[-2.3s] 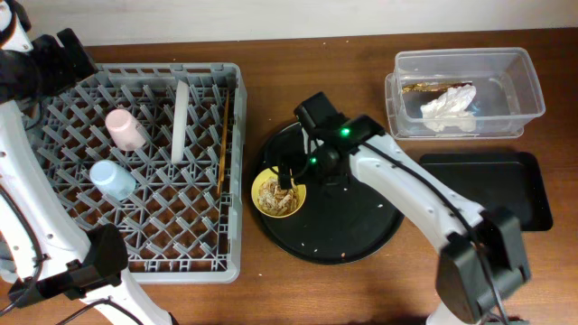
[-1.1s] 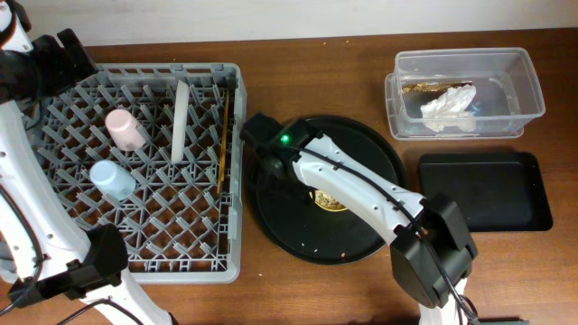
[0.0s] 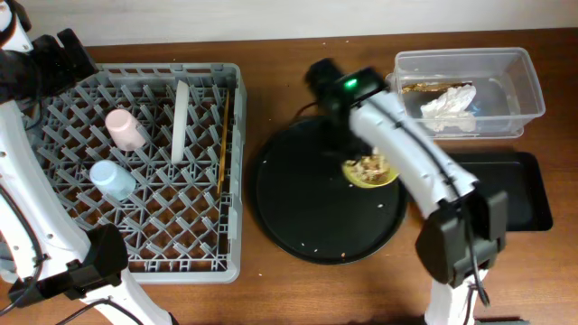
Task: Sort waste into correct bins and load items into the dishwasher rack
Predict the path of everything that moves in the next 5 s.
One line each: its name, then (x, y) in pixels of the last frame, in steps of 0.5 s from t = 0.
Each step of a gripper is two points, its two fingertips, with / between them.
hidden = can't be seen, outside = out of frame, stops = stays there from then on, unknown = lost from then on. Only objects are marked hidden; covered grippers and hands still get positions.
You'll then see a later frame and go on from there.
yellow bowl: (370, 162) (432, 168) (484, 170) (496, 162) (498, 162) (500, 162) (495, 158) (463, 137) (366, 160) (304, 187) (300, 191)
beige food scraps: (368, 165) (437, 179) (493, 190) stops
robot's right gripper: (337, 160)/(337, 160) (458, 146)/(458, 146) (494, 153)/(494, 153) (509, 148)/(509, 148) (505, 151)/(505, 151) (521, 152)/(521, 152) (526, 145)/(526, 145) (519, 143)/(519, 143) (325, 151)/(325, 151) (279, 185)/(309, 182) (458, 80)/(508, 102)

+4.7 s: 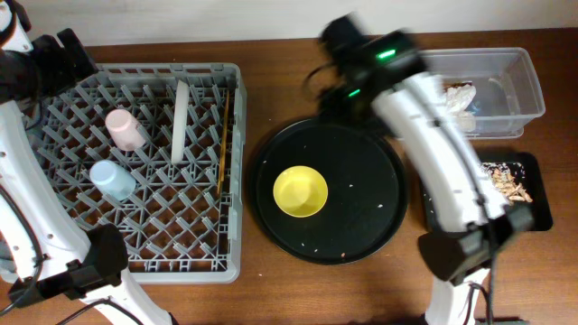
yellow bowl: (300, 191) (300, 191) (300, 191) (300, 191) (300, 191) (286, 172) (208, 95) (100, 93) (59, 101) (63, 114) (66, 123)
robot's left gripper: (39, 86)/(91, 56) (40, 86)/(91, 55) (234, 77)/(278, 71) (306, 199)/(343, 212) (321, 196)/(337, 205) (328, 200)/(328, 200) (198, 74)/(198, 74) (51, 99)/(51, 99) (60, 79)/(60, 79) (52, 96)/(52, 96) (12, 135)/(2, 119)
robot's right gripper: (320, 131)/(369, 137) (499, 84)/(547, 112) stops

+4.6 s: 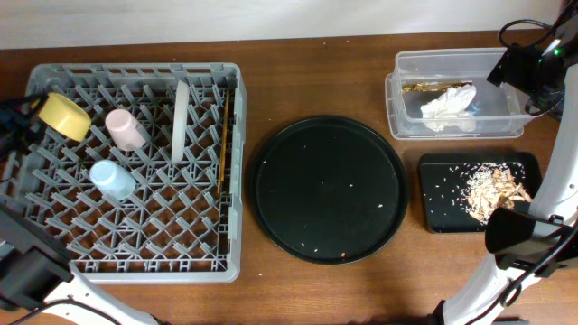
yellow bowl: (64, 116) (67, 124) (69, 132) (70, 136) (65, 141) (62, 144) stops
robot's left gripper: (51, 103)/(47, 93) (3, 147)/outside (51, 94)/(51, 94) (55, 114)/(55, 114) (13, 152)/(13, 152) (92, 134)/(92, 134) (78, 200)/(120, 171) (144, 173)/(197, 182) (158, 189)/(209, 199) (133, 211)/(182, 203) (134, 210)/(184, 204)

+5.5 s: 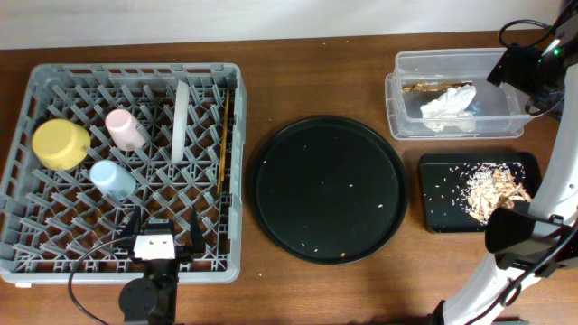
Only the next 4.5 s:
robot's right gripper: (501, 84)/(550, 113) (529, 77)/outside (562, 78)/outside (424, 188)/(468, 183) (408, 194)/(454, 188) (412, 198)/(461, 196) stops

